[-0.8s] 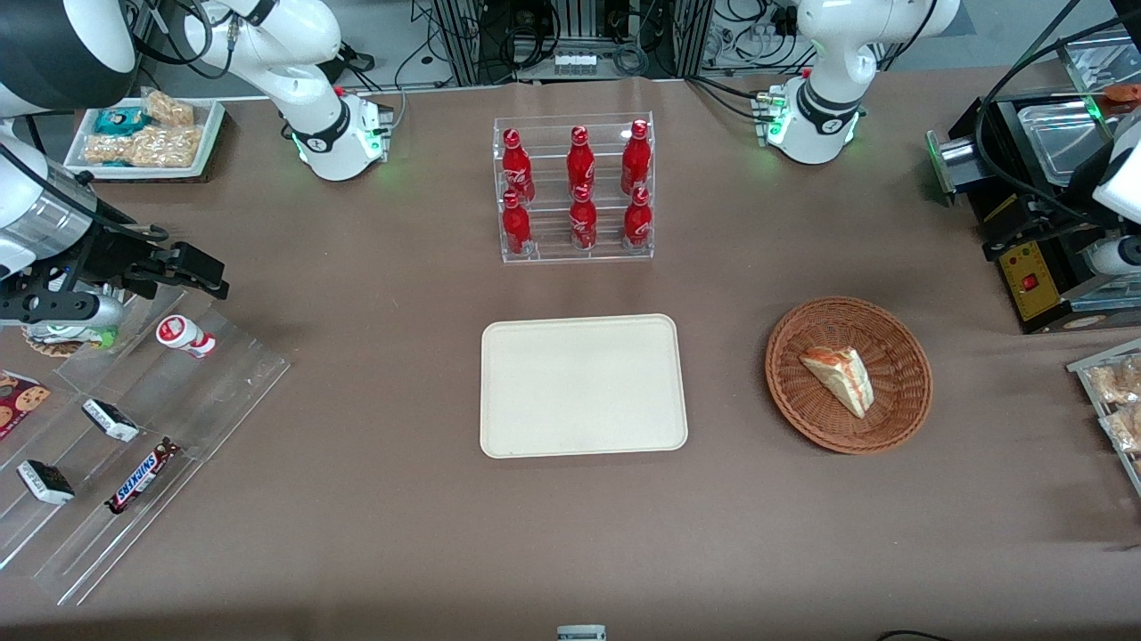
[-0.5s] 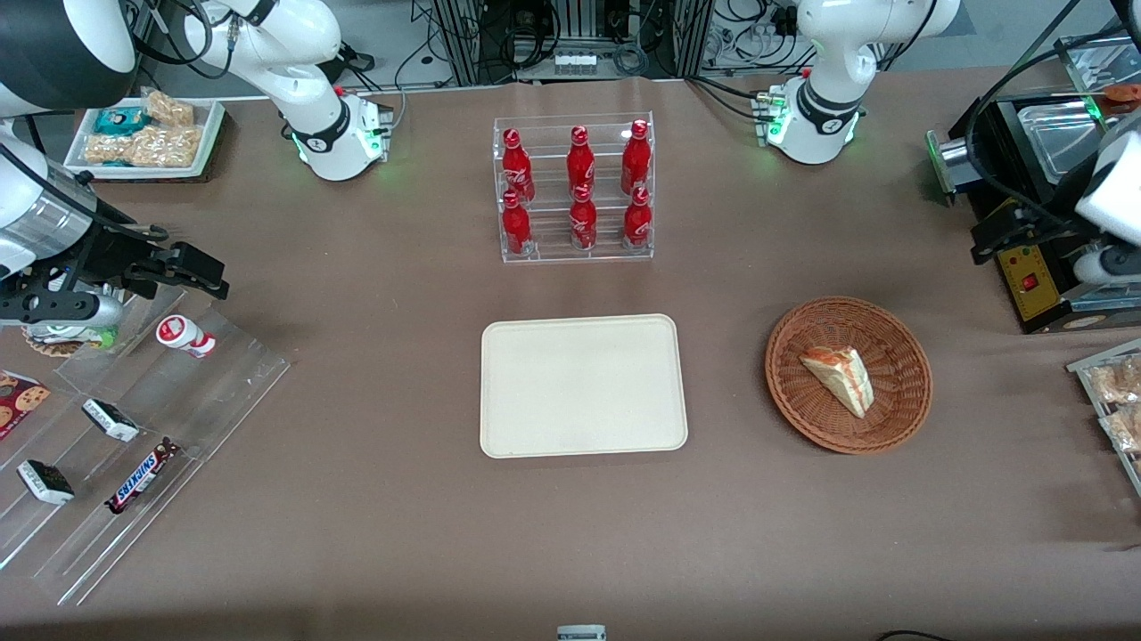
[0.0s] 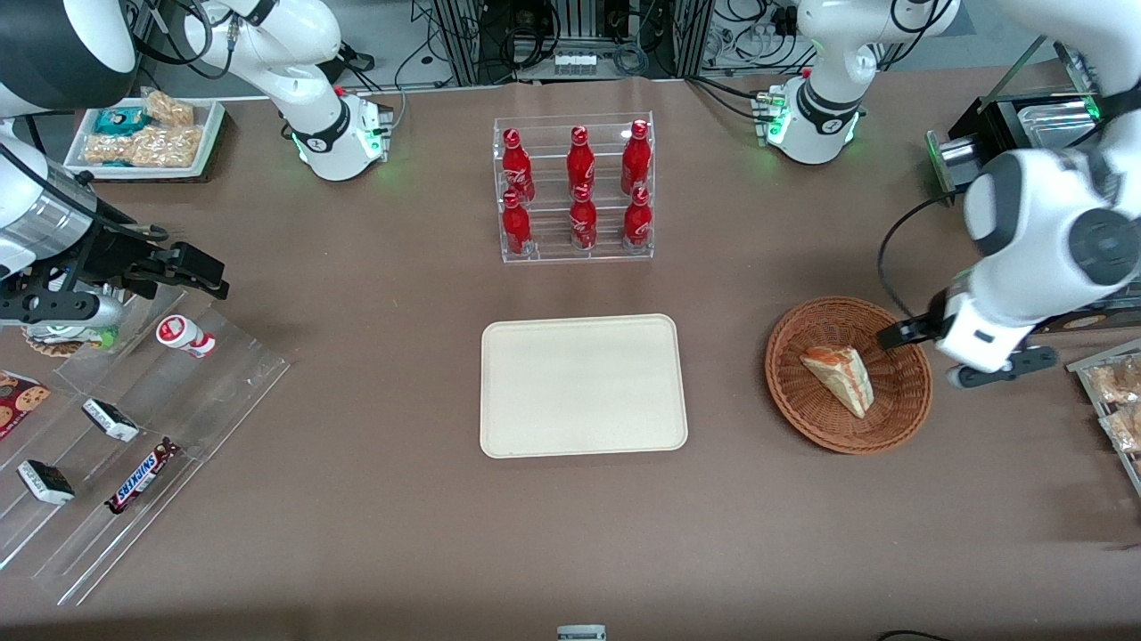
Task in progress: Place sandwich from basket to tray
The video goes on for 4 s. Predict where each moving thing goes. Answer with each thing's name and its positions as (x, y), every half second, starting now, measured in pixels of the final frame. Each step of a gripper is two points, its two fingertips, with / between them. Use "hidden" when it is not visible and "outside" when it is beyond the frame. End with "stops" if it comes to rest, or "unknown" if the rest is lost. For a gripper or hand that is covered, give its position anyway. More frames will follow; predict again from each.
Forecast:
wrapped triangular sandwich: (841, 377) (839, 377) (764, 377) (689, 377) (631, 379) (616, 383) (601, 387) (590, 390) (590, 390)
right gripper: (964, 374)/(1005, 365) (886, 386)/(918, 369) (789, 384)/(819, 372) (692, 382)/(720, 375) (641, 381)/(670, 376) (708, 379)/(746, 369) (776, 377)/(821, 363) (879, 361)/(931, 344) (1036, 315)/(1086, 303)

